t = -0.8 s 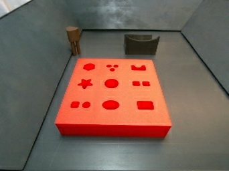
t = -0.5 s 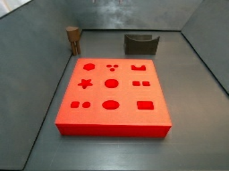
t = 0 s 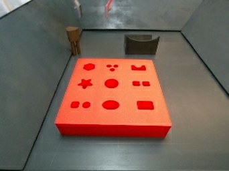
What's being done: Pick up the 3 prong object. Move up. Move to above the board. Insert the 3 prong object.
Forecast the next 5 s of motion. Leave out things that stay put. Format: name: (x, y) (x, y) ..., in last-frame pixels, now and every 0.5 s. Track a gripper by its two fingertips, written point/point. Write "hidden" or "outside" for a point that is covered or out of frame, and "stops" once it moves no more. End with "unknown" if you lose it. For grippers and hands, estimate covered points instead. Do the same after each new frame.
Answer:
brown three-prong peg: (74, 40) (73, 40) (72, 40) (72, 39) (72, 38) (72, 34) (70, 23) (69, 15) hidden hidden hidden
gripper: (106, 18)/(83, 18) (90, 31)/(69, 31) (83, 39)/(62, 39) (78, 38)/(69, 38) (79, 37)/(70, 37) (79, 32)/(69, 32) (77, 22)/(67, 23) (76, 11)/(65, 11) outside outside outside

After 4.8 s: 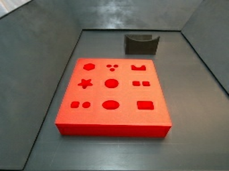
brown three-prong peg: hidden hidden hidden hidden hidden (108, 5) (109, 15) (108, 25) (112, 41) (113, 49) (111, 50)
gripper: outside outside outside outside outside outside (119, 16)/(104, 15) (119, 24)/(104, 23) (119, 42)/(106, 41) (123, 49)/(110, 48) (118, 50)/(105, 49)

